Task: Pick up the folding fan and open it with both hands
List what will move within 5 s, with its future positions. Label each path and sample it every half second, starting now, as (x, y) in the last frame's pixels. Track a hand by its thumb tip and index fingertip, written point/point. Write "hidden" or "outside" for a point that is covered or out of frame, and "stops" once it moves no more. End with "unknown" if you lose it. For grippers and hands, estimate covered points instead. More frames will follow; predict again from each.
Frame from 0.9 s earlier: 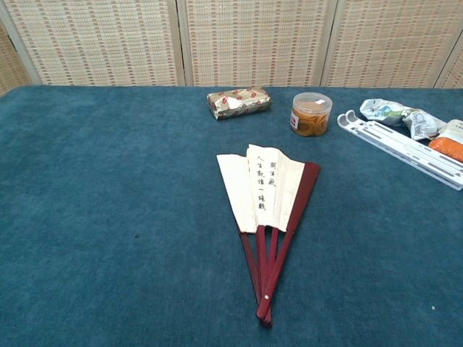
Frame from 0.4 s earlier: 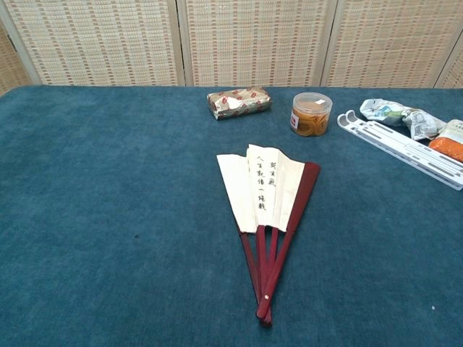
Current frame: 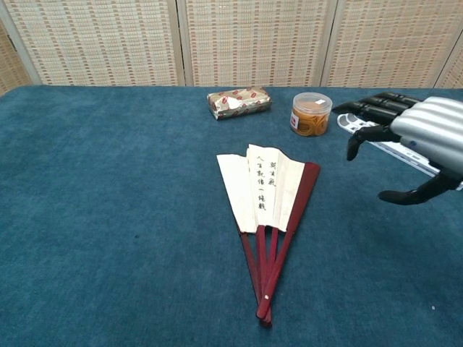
paper folding fan with dark red ribs: (266, 210) (266, 210) (266, 210) (261, 203) (250, 167) (231, 72) (172, 52) (142, 48) (122, 55) (108, 59) (100, 64)
right robot hand: (379, 195)/(350, 159) (322, 222)/(301, 197) (305, 228)/(287, 205) (290, 214)/(279, 200) (275, 160)/(270, 152) (255, 58)/(248, 42) (182, 24)/(176, 4) (148, 22)/(144, 2) (126, 33)/(124, 13) (112, 41)/(111, 20) (106, 42)/(106, 20)
left robot hand: outside outside outside outside outside outside (26, 112)/(49, 83) (51, 87)/(67, 63) (59, 78)/(67, 55) (63, 71)/(63, 52) (53, 66)/(50, 49)

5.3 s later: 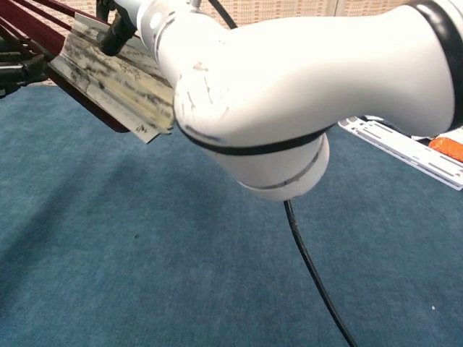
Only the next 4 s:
paper folding fan with dark red ribs: (95, 67) (110, 83) (107, 82) (104, 61) (119, 86) (140, 135) (155, 177) (185, 199) (185, 199)
right robot hand: (103, 43)/(102, 20) (133, 22)/(132, 0) (168, 9)/(166, 0) (179, 7)/(177, 0) (200, 62)/(196, 52) (228, 139)/(215, 112) (270, 191)/(224, 117) (352, 222)/(287, 154) (425, 173)/(360, 86)
left robot hand: (46, 62)/(42, 48) (18, 62)/(22, 42) (2, 51)/(13, 36) (0, 42)/(10, 34) (0, 78)/(13, 61) (1, 132)/(16, 97) (4, 183)/(24, 122) (9, 212)/(38, 160) outside

